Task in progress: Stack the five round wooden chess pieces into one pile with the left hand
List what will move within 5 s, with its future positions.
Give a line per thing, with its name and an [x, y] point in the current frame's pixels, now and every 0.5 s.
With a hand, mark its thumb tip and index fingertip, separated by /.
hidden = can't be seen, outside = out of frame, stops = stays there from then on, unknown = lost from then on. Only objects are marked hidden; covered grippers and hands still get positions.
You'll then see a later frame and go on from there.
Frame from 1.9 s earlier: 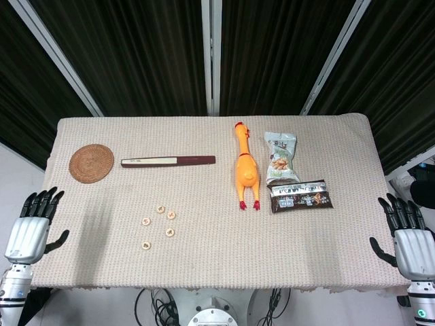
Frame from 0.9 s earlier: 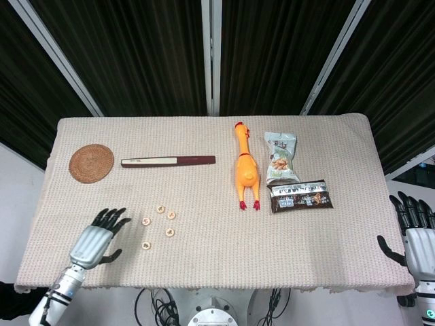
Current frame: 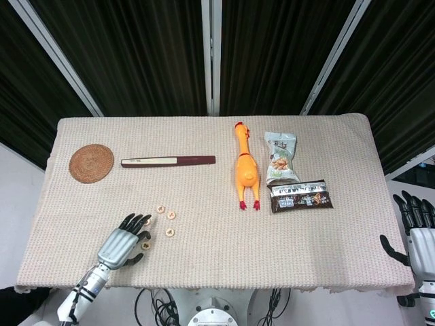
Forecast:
round wooden chess piece: [146, 246] [146, 246] [146, 246] [140, 232] [140, 224] [143, 221] [144, 221] [145, 221] [145, 221] [145, 221] hidden
left robot hand: [142, 255]/[149, 238] [143, 252]/[149, 238] [145, 251]/[148, 241] [138, 237]/[140, 227] [138, 229]/[141, 219] [141, 226]/[143, 216] [143, 227]/[145, 217] [144, 227]/[146, 217] [145, 227]/[149, 213] [153, 223]/[159, 202] [158, 217]/[163, 198]

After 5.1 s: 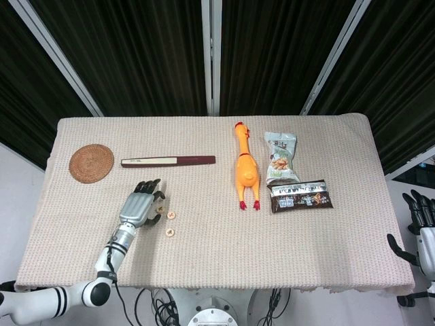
round wooden chess piece: [160, 209] [160, 209] [160, 209] [162, 211] [156, 214] [146, 221] [146, 221] [146, 221] [145, 221] hidden hidden
left robot hand: [159, 215]/[164, 198] [158, 213]/[160, 202] [160, 213]/[162, 204] [161, 216]/[163, 206] [155, 219]/[156, 208] [146, 227]/[146, 216] [146, 227]/[147, 216] [144, 226]/[146, 216] [150, 226]/[153, 214] [164, 222]/[167, 208] [170, 221]/[173, 207]
right robot hand: [389, 236]/[404, 194] [389, 236]/[404, 194] [389, 236]/[403, 195] [389, 237]/[404, 195] [388, 238]/[403, 196] [393, 237]/[409, 195] [397, 236]/[413, 195] stops

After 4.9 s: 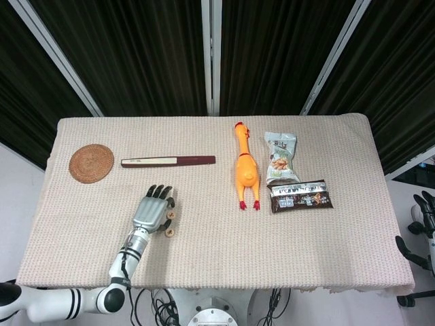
round wooden chess piece: [171, 215] [171, 216] [172, 215] [157, 216] [147, 220] stops
left robot hand: [170, 221]/[173, 206] [171, 221]/[173, 211] [172, 221]/[173, 211] [158, 222]/[159, 212] [147, 226]/[148, 215] [145, 227]/[145, 216] [145, 226]/[145, 216] [145, 227]/[145, 215] [149, 227]/[151, 210] [141, 228]/[144, 209] [129, 239]/[132, 218]

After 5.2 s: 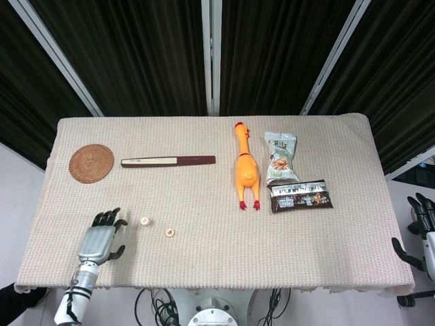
left robot hand: [124, 247]/[126, 224] [133, 249]/[136, 225] [138, 249]/[142, 225] [138, 249]/[142, 225] [134, 246]/[137, 221] [130, 236]/[132, 210] [161, 242]/[169, 221] [163, 238]/[170, 223] [167, 240]/[171, 227] [169, 239]/[171, 229] [164, 236]/[167, 225]
right robot hand: [394, 239]/[409, 198] [394, 239]/[410, 198] [396, 239]/[411, 198] [396, 239]/[412, 198] [396, 239]/[412, 198] [397, 239]/[414, 198] [399, 239]/[417, 198] [404, 238]/[423, 197] stops

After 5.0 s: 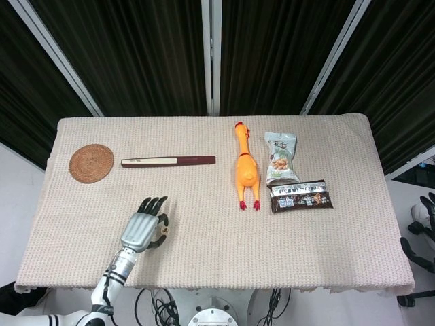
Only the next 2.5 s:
round wooden chess piece: [165, 230] [139, 224] [143, 221] stops
left robot hand: [164, 236]/[167, 225] [139, 229]/[140, 218] [143, 227]/[144, 216] [144, 225]/[145, 214] [145, 225]/[147, 212] [133, 226]/[134, 202]
right robot hand: [402, 239]/[421, 198] [396, 240]/[412, 199] [393, 240]/[408, 199] stops

